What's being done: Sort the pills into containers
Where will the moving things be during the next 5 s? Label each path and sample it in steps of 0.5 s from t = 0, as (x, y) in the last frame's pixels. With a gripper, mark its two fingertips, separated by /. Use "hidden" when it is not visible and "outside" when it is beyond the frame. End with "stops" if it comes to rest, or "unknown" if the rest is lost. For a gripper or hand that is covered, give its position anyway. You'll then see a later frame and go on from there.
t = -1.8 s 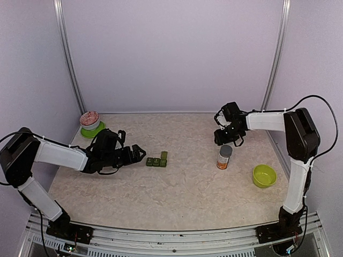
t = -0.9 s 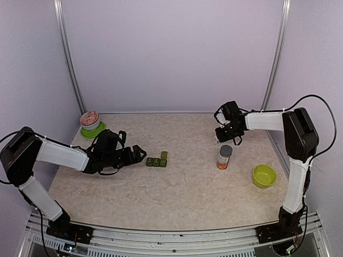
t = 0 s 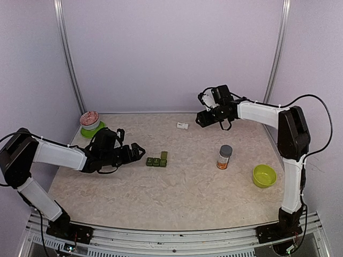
small white pill bottle: (183, 125) (183, 125) hidden (182, 125) (182, 125) (181, 125) (181, 131) (181, 135) (184, 144) (179, 157) (176, 162)
white bottle cap: (187, 126) (187, 126) hidden hidden hidden hidden hidden (186, 137) (189, 145) (185, 158) (182, 162)
robot's left gripper: (129, 157)/(144, 151) (127, 156)/(143, 151) (121, 159)/(137, 154) (120, 162)/(136, 157) (120, 163)/(137, 158) (121, 164)/(137, 158) (122, 164)/(138, 158) (128, 152)/(144, 150) (148, 143)/(160, 155) (164, 145)/(168, 165) (170, 152)/(171, 169)
robot's right gripper: (196, 122)/(207, 118) (180, 122)/(192, 118) (176, 124)/(186, 121) (177, 125)/(187, 123) (180, 129)/(189, 126) (182, 130)/(186, 128) (181, 134)/(184, 132) (185, 136)/(189, 134) (187, 151)/(190, 147) (185, 162)/(187, 157) (181, 168)/(182, 163)

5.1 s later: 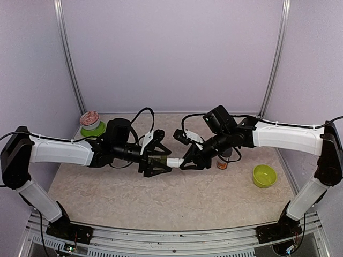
small white pill bottle: (175, 163) (175, 163) (175, 163) (176, 163) (176, 160) (174, 155) (172, 150) (171, 148) (171, 148) (173, 152) (175, 161)
white bottle cap: (182, 163) (182, 163) (182, 163) (183, 162) (183, 159) (181, 153) (179, 147) (177, 143) (177, 143) (178, 143) hidden
robot's left gripper: (171, 153)/(171, 170) (171, 159)/(171, 170) (172, 160)/(171, 169) (172, 161)/(172, 167) (172, 159)/(172, 165) (166, 151)/(166, 157) (168, 151)/(169, 157) (168, 149)/(168, 155) (168, 147)/(169, 158) (154, 141)/(160, 161) (140, 144)/(153, 157)
robot's right gripper: (181, 168)/(182, 163) (181, 168)/(182, 162) (181, 168)/(182, 163) (182, 168)/(183, 162) (180, 164)/(183, 149) (178, 159)/(181, 144) (180, 151)/(179, 137) (176, 150)/(176, 141) (175, 147)/(175, 143) (178, 148)/(179, 144) (177, 167)/(180, 163)

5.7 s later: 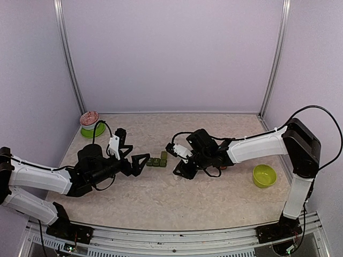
small white pill bottle: (177, 174) (177, 174) (177, 174) (177, 174) hidden hidden (171, 162) (170, 154) (171, 152) (174, 151) (174, 149)
white bottle cap: hidden hidden (177, 171) hidden hidden hidden (168, 157) (164, 150) (164, 148) (167, 148) (168, 146)
robot's left gripper: (133, 147)/(149, 155) (140, 150)/(156, 159) (164, 155)/(177, 167) (174, 164)/(184, 173) (177, 168)/(183, 174) (179, 169)/(182, 173) (169, 155)/(172, 159) (165, 147)/(167, 152) (167, 144)/(167, 150) (170, 144)/(170, 150) (170, 144)/(170, 150)
robot's right gripper: (174, 173)/(178, 168) (172, 173)/(182, 160) (192, 151)/(208, 141) (199, 142)/(217, 134) (199, 144)/(217, 135) (199, 143)/(217, 134) (193, 154)/(202, 141) (187, 159)/(185, 145) (181, 162)/(175, 148) (176, 159)/(171, 149) (173, 155)/(170, 150)

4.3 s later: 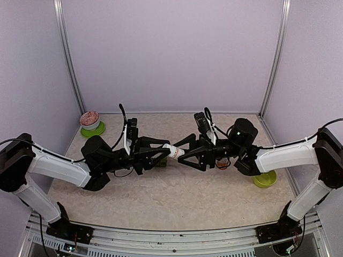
small white pill bottle: (174, 152) (174, 151) (176, 146) (177, 141) hidden hidden hidden hidden (185, 138) (191, 135) (185, 143)
white bottle cap: (167, 148) (167, 148) (169, 143) (171, 138) hidden hidden hidden hidden (112, 202) (96, 206) (95, 210)
robot's left gripper: (169, 144)/(169, 150) (170, 144)/(170, 150) (170, 141)/(171, 146) (171, 135)/(174, 142) (172, 132)/(174, 142) (174, 135)/(174, 146) (173, 137)/(173, 147) (168, 138)/(169, 143) (147, 142)/(153, 148) (114, 153)/(132, 152) (112, 162)/(132, 161)
robot's right gripper: (178, 160)/(172, 149) (173, 156)/(170, 150) (173, 152)/(172, 146) (175, 146)/(176, 139) (168, 156)/(169, 150) (168, 154)/(169, 148) (170, 150)/(172, 144) (173, 147)/(175, 141) (183, 140)/(186, 135) (188, 137)/(191, 132) (183, 146)/(185, 140)

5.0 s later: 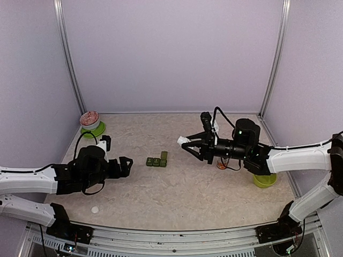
small white pill bottle: (185, 142) (177, 147) (171, 151) (169, 155) (168, 157) stops
robot's left gripper: (112, 162)/(132, 161) (122, 154)/(140, 154) (129, 150)/(145, 150) (135, 151)/(150, 152) (136, 154)/(151, 155) (137, 157)/(152, 158) stops
robot's right gripper: (183, 145)/(186, 139) (176, 154)/(178, 149) (169, 153)/(172, 148) (167, 158)/(170, 153) (167, 159)/(170, 154) (167, 161)/(170, 156) (166, 161)/(169, 157) stops

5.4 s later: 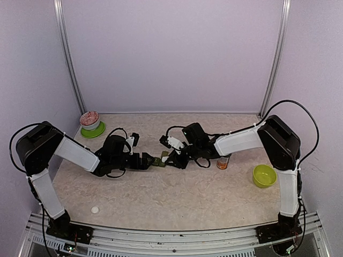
small white pill bottle: (167, 159) (167, 159) (166, 157) (165, 158) (166, 161) (167, 160) (169, 158) (173, 153) (175, 148) (173, 146) (171, 147)
robot's left gripper: (139, 158)/(154, 160) (139, 158)/(154, 160) (139, 158)/(154, 160) (139, 159)/(154, 160) (139, 159)/(154, 160) (139, 159)/(154, 160) (139, 159)/(154, 160) (138, 157)/(153, 158) (142, 145)/(153, 147) (158, 142)/(161, 147) (161, 145)/(163, 148)
robot's right gripper: (166, 163)/(169, 158) (166, 162)/(168, 157) (165, 162)/(168, 156) (165, 163)/(167, 157) (165, 165)/(168, 160) (166, 165)/(169, 160) (168, 162)/(171, 157) (170, 157)/(174, 151) (173, 148)/(177, 142) (167, 150)/(171, 142) (165, 152)/(169, 144)

